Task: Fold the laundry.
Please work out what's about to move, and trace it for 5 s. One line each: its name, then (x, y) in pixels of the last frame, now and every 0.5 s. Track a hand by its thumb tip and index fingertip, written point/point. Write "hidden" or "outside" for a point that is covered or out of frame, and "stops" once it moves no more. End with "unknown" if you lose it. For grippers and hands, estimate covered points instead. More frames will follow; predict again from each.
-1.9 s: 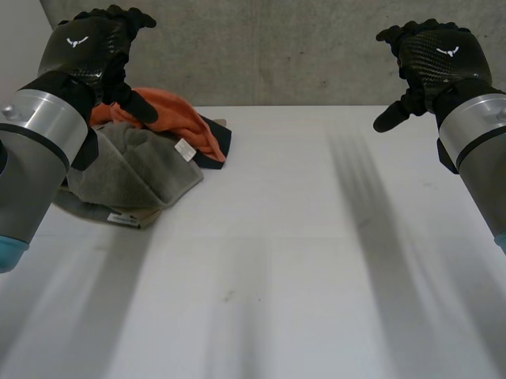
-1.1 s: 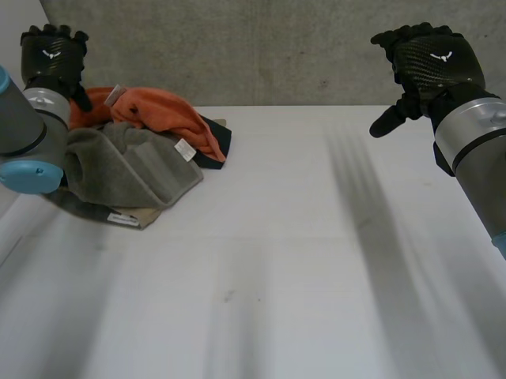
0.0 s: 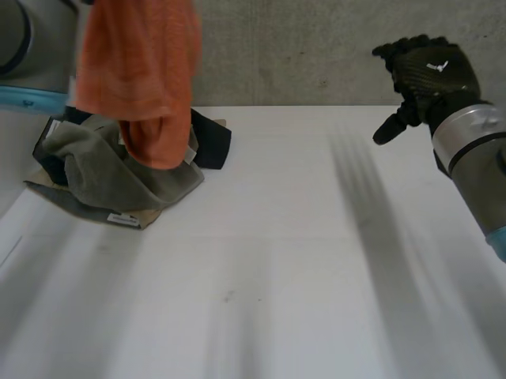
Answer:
orange towel: (141, 67) (278, 235) (278, 235) (288, 218) (320, 220) (332, 240) (325, 242) (320, 243) stops
gray towel: (123, 159) (123, 156) (123, 156) (123, 156) (123, 156) (121, 155) (115, 150) (73, 141) (74, 142) (79, 145) (79, 145)
dark green garment: (133, 141) (133, 141) (133, 141) (133, 141) (133, 141) (132, 140) (130, 138) (89, 128) (87, 128) (93, 133) (93, 133)
tan shorts: (123, 177) (123, 177) (123, 177) (123, 177) (123, 177) (123, 177) (122, 175) (92, 165) (93, 166) (98, 168) (98, 168)
left robot hand: outside (247, 215)/(264, 144) (241, 288)/(247, 214) (228, 218)/(235, 182) (194, 199)/(211, 163) (257, 247)/(276, 190) (195, 197)/(204, 155) (107, 152)/(105, 121) (95, 147)/(101, 106) (211, 250)/(240, 185) (265, 276)/(278, 235)
right robot hand: (377, 140)/(375, 52) (400, 148)/(388, 66) (351, 263)/(331, 205) (360, 209)/(347, 179) (422, 165)/(402, 137) (411, 233)/(383, 199) (408, 254)/(379, 218) (407, 267)/(378, 229) (407, 263)/(378, 225) (411, 256)/(382, 217) (415, 261)/(383, 220)

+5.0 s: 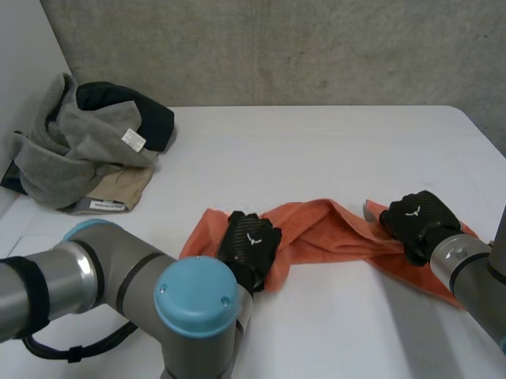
orange towel: (320, 243) (318, 237) (336, 63) (307, 159) (299, 192) (296, 194) (293, 192) (296, 194) (298, 198) (294, 194) (292, 171)
left robot hand: (265, 276)/(278, 235) (199, 216)/(218, 174) outside (188, 238)/(208, 182) (191, 236)/(205, 198) (197, 264)/(207, 211) (196, 258)/(203, 214) (185, 232)/(190, 203) (175, 210)/(179, 183) (168, 191)/(170, 165) (119, 155)/(129, 122)
right robot hand: (415, 261)/(383, 220) (455, 220)/(418, 183) outside (391, 249)/(368, 210) (393, 251)/(370, 209) (395, 252)/(372, 209) (397, 253)/(377, 198) (420, 255)/(400, 200) (427, 263)/(412, 218) (409, 248)/(402, 218) outside

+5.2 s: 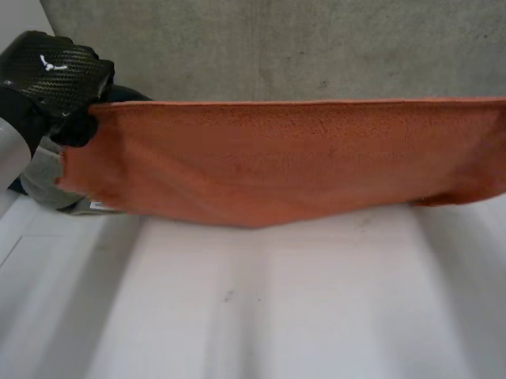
orange towel: (291, 158) (317, 142) (328, 58) (299, 187) (308, 225) (315, 223) (309, 212) (307, 209) (349, 212) (324, 207) (299, 222)
left robot hand: (89, 134)/(104, 96) (146, 111)/(164, 77) (144, 92)/(155, 60) (151, 223)/(168, 187) (113, 290)/(147, 245) (142, 222)/(165, 186) (187, 176)/(203, 144) (201, 184)/(223, 122) (193, 193)/(215, 122) (164, 191)/(184, 115) (178, 193)/(200, 117)
right robot hand: outside (489, 116)/(467, 77) outside (449, 225)/(428, 190) (494, 271)/(457, 238) (471, 218)/(447, 189) (440, 173)/(424, 134) (467, 230)/(445, 184) outside (304, 170)/(283, 144) (344, 232)/(311, 170)

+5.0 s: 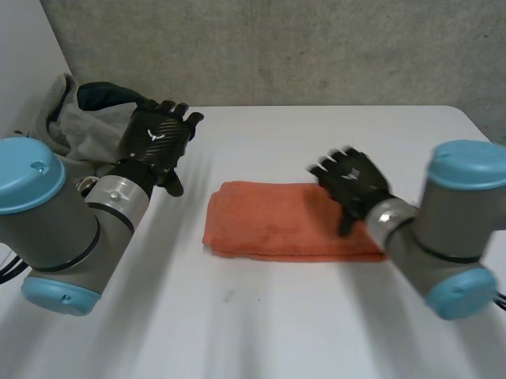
orange towel: (299, 222) (297, 221) (277, 222) (275, 225) (301, 218) (369, 189) (438, 161) (467, 153) (470, 157) stops
gray towel: (79, 145) (79, 145) (79, 145) (79, 145) (79, 145) (79, 145) (79, 145) (79, 145) (79, 145) (84, 146) (265, 164)
left robot hand: (178, 193)/(200, 117) (188, 190)/(210, 111) (224, 199)/(238, 125) (261, 230)/(276, 164) (256, 221)/(283, 148) (277, 211)/(318, 132) (298, 201)/(352, 116) (242, 157)/(284, 71) (136, 89)/(147, 7) (89, 138)/(89, 104) (255, 178)/(281, 96)
right robot hand: (344, 232)/(311, 170) (353, 225)/(325, 181) (292, 246)/(259, 186) (328, 230)/(310, 169) (360, 220)/(345, 160) (410, 192)/(406, 141) (461, 165)/(467, 121) (460, 170)/(459, 119) (425, 196)/(405, 128) (406, 254)/(374, 188) (414, 240)/(383, 171)

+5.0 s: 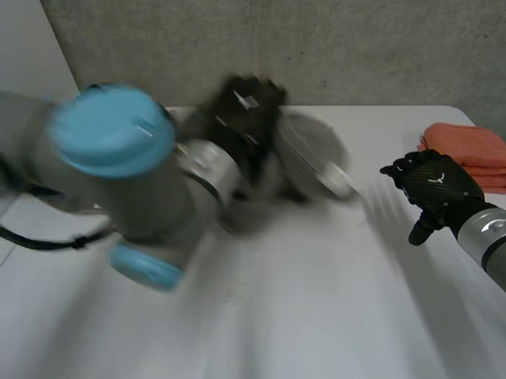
gray towel: (265, 164) (324, 243) (323, 243) (323, 225) (324, 195) (311, 209) (307, 201) (303, 194) (300, 193) (298, 192) (306, 198)
left robot hand: (255, 178)/(281, 96) (257, 243)/(286, 180) (218, 237)/(249, 192) (223, 213)/(250, 181) (212, 195)/(238, 152) (231, 195)/(253, 153) (234, 183)/(253, 134) (223, 191)/(240, 141) (217, 216)/(234, 167) (211, 240)/(228, 193) (199, 217)/(218, 167)
right robot hand: (414, 240)/(383, 171) (419, 249)/(386, 178) (400, 281)/(357, 224) (392, 249)/(366, 212) (419, 167)/(407, 129) (389, 223)/(374, 158) (347, 239)/(335, 187) (358, 192)/(350, 163) (365, 203)/(352, 175) (372, 213)/(355, 186) (403, 206)/(375, 175)

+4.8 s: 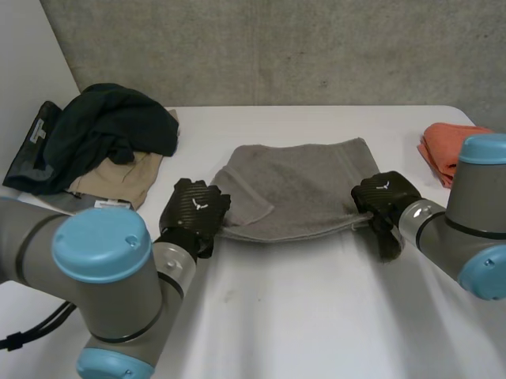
gray towel: (299, 195) (316, 201) (312, 28) (287, 156) (277, 208) (277, 209) (277, 210) (287, 204) (297, 175) (298, 116) (299, 147)
left robot hand: (207, 253)/(227, 205) (186, 164)/(206, 111) outside (196, 264)/(216, 208) (169, 269)/(192, 214) (173, 261)/(192, 210) (188, 254)/(201, 210) (142, 233)/(156, 195) (105, 188)/(120, 154) (129, 129)/(139, 95) (148, 177)/(157, 147)
right robot hand: (376, 223)/(356, 197) (444, 180)/(405, 142) outside (391, 231)/(369, 203) (391, 234)/(368, 204) (392, 240)/(367, 209) (395, 241)/(370, 210) (440, 228)/(409, 193) (479, 189)/(447, 151) (471, 122)/(452, 84) (475, 165)/(452, 129)

